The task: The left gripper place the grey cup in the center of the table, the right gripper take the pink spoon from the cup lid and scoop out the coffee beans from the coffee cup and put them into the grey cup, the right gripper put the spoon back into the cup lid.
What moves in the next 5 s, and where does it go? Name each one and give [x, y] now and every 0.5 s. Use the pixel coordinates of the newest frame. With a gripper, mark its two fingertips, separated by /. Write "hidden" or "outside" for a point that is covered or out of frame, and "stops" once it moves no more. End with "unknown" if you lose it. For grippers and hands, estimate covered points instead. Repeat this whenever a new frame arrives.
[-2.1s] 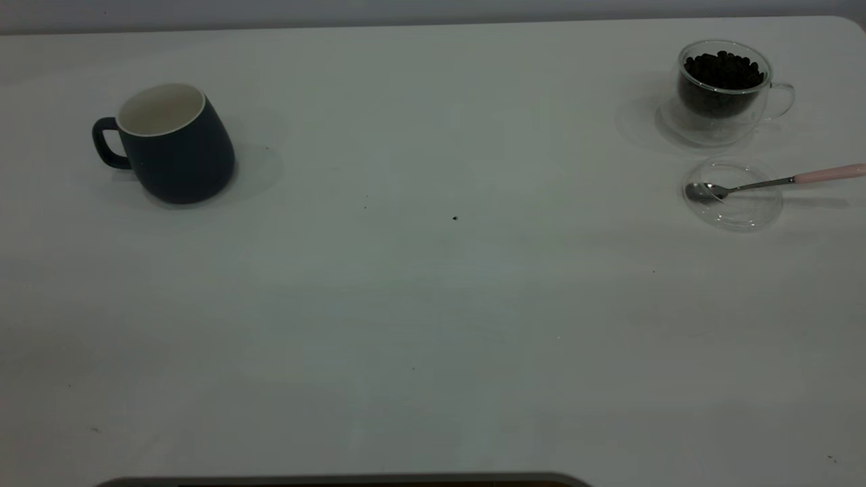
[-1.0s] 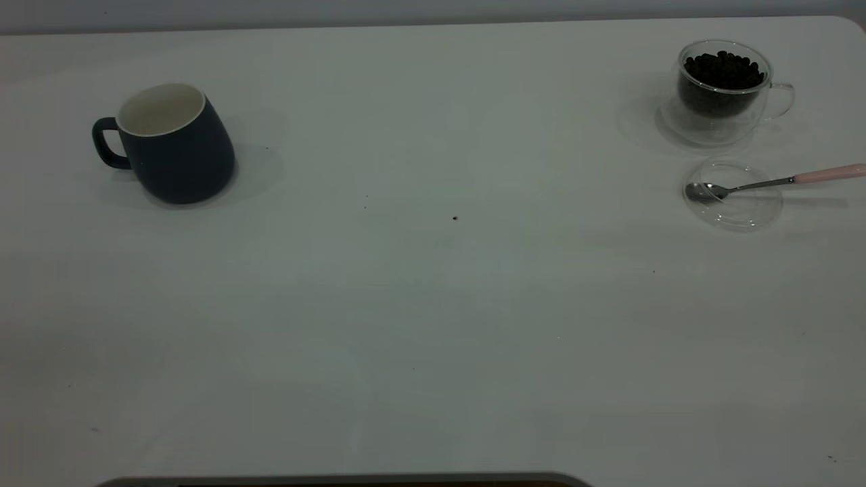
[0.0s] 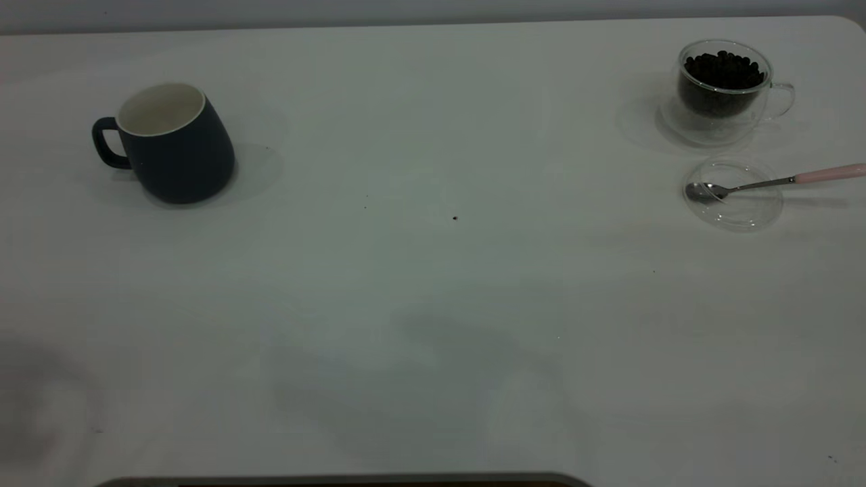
dark grey mug: [169, 143] [169, 143] [169, 143] [169, 143] [205, 146] [282, 152] [360, 157] stops
robot's left gripper: outside outside outside/[28, 45] [89, 54]/[89, 106] [148, 79]/[145, 131] [270, 84]/[263, 137] [325, 68]/[325, 125] outside outside stops

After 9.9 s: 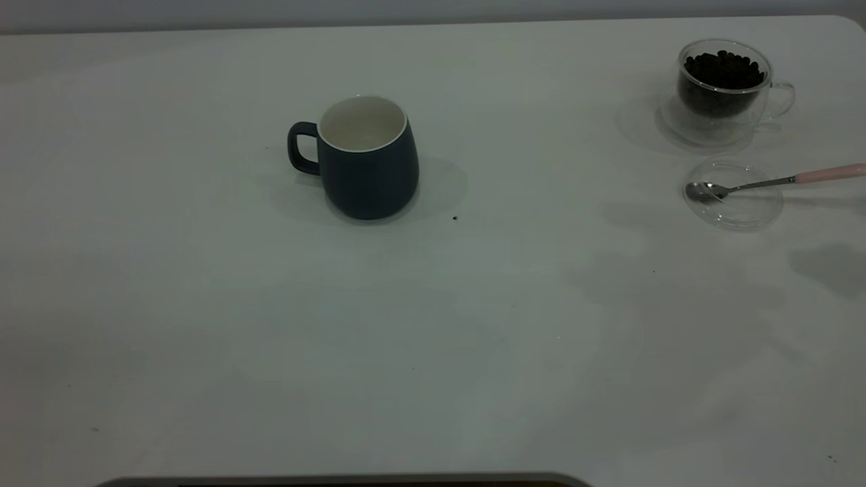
clear glass lid: [732, 195] [732, 195] [732, 195] [732, 195] [732, 195] [732, 195] [732, 195] [732, 195] [729, 194] [722, 193] [711, 189]
robot's right gripper: outside [818, 132]/[865, 178] [824, 161]/outside [818, 176]/[861, 220] [802, 177]/[842, 216] [794, 173]/[833, 210] [782, 161]/[820, 193] [766, 161]/[800, 193] [767, 165]/[793, 190] [769, 165]/[788, 184] [767, 169]/[772, 177]

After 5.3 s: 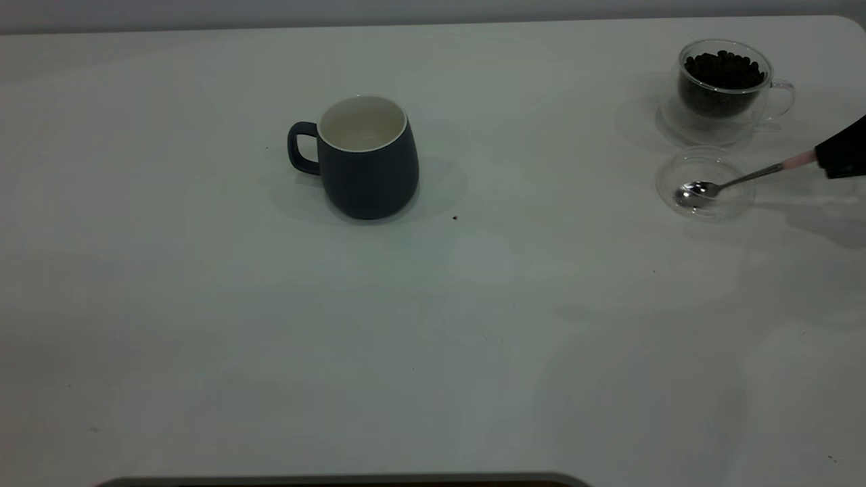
pink-handled spoon: [765, 173] [805, 109] [788, 39] [780, 34] [778, 45] [784, 45] [790, 45] [795, 43] [799, 34] [805, 46] [809, 66]
robot's right gripper: [780, 164]/[785, 170] [819, 90]/[824, 95] [771, 12]/[778, 17] [779, 8]/[787, 12] [763, 39]/[770, 44] [773, 53]/[778, 61] [783, 43]/[787, 51] [793, 36]/[796, 46] [800, 28]/[803, 38] [806, 41]/[809, 50] [806, 64]/[810, 73]

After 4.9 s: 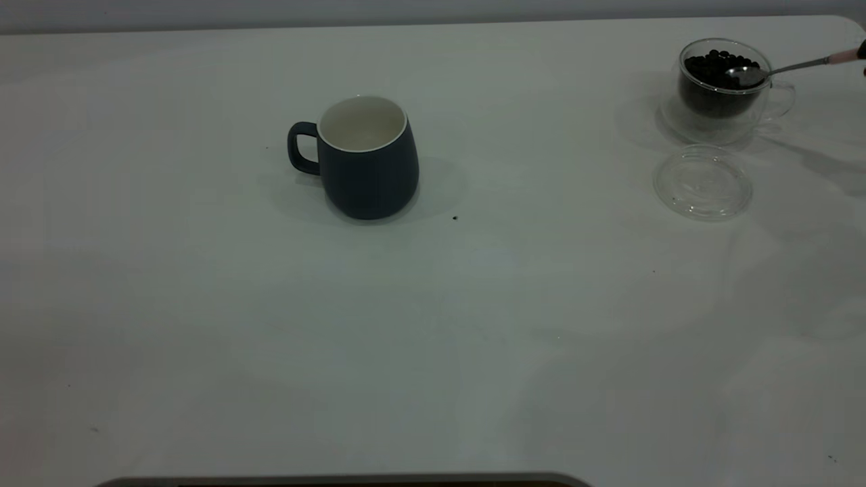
pink-handled spoon: [810, 64] [806, 64] [806, 59] [806, 67] [803, 72] [804, 72] [805, 67] [800, 55] [761, 37] [635, 48] [502, 83]
robot's right gripper: [808, 58]/[812, 68] [802, 57]/[806, 68] [801, 53]/[804, 63] [800, 67]/[803, 77] [796, 75]/[798, 86] [804, 76]/[805, 86] [800, 73]/[801, 84] [799, 58]/[799, 69] [762, 48]/[762, 59] [629, 56]/[631, 68] [498, 106]/[502, 117]

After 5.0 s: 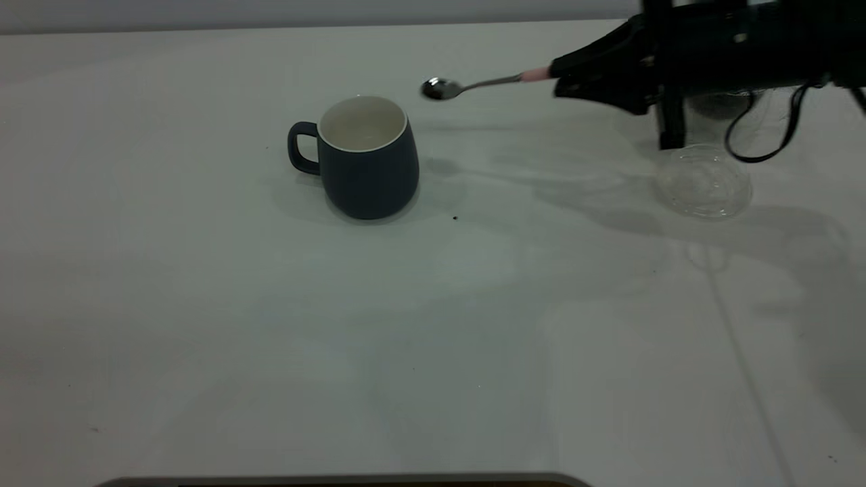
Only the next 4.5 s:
pink-handled spoon: [505, 81] [472, 97] [459, 88] [477, 74] [587, 5] [756, 94] [777, 151] [769, 162] [761, 172] [756, 179]
robot's right gripper: [504, 102]/[507, 113] [470, 125]/[475, 135] [453, 112]/[459, 119] [452, 110]/[457, 113] outside/[601, 2] [809, 103]/[814, 115] [787, 163]/[791, 174] [772, 174]/[775, 184] [767, 181]/[771, 191] [757, 194]/[760, 204]

